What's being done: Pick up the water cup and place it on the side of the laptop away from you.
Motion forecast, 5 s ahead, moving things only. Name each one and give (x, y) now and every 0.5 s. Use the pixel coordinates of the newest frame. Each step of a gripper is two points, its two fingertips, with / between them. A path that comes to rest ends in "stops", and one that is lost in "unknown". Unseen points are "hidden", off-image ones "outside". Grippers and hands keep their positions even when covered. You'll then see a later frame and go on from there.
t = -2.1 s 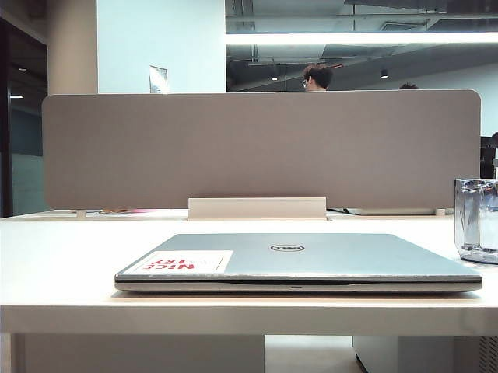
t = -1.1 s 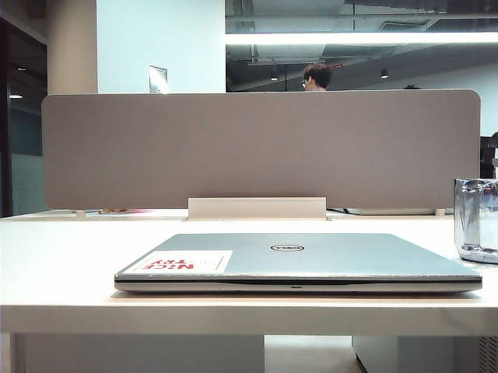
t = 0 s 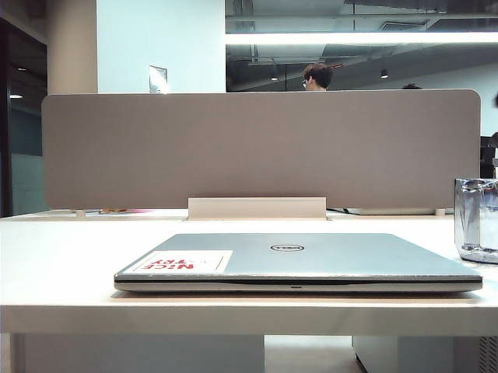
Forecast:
clear cup with handle: (481, 221) (481, 221) (481, 221) (481, 221) (483, 221) (487, 221) (492, 220) (496, 219) stops
robot's right gripper: (496, 99)/(496, 100) (421, 144)/(422, 144) (417, 185)/(418, 185) (443, 199)/(445, 199) (467, 202)/(468, 202) (492, 204)/(493, 203) outside outside outside outside outside

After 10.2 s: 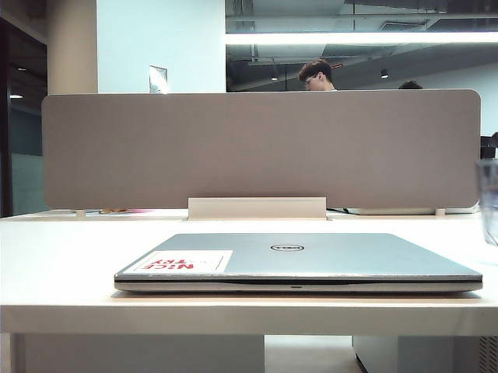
clear cup with handle: (494, 202) (409, 137) (349, 137) (316, 167) (302, 181) (292, 185) (286, 189) (302, 184) (302, 176) (301, 188) (300, 194)
robot's right gripper: outside (439, 134)/(442, 134) (381, 135)/(384, 135) (341, 175)/(343, 175) (323, 187)/(325, 188) (318, 190)/(320, 191) (309, 196)/(311, 196) (323, 184)/(325, 184) (320, 173)/(321, 173) (319, 187)/(320, 187) (317, 188)/(318, 188)

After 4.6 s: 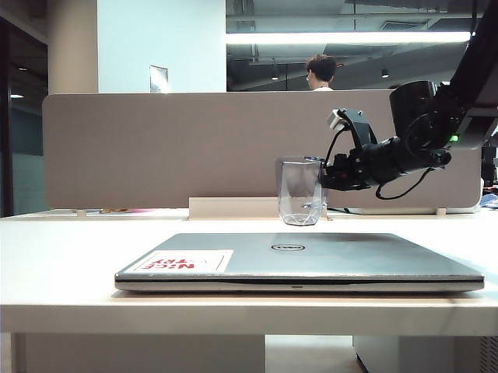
clear cup with handle: (301, 190) (299, 195) (297, 204) stops
robot's right gripper: (318, 184)/(320, 184) (315, 188)/(317, 188) (317, 202)/(318, 202) (314, 205)/(321, 205) (317, 203)/(324, 203) (324, 206)/(331, 206) (344, 214)/(345, 214) (375, 161)/(376, 161) (445, 113)/(446, 113) outside outside

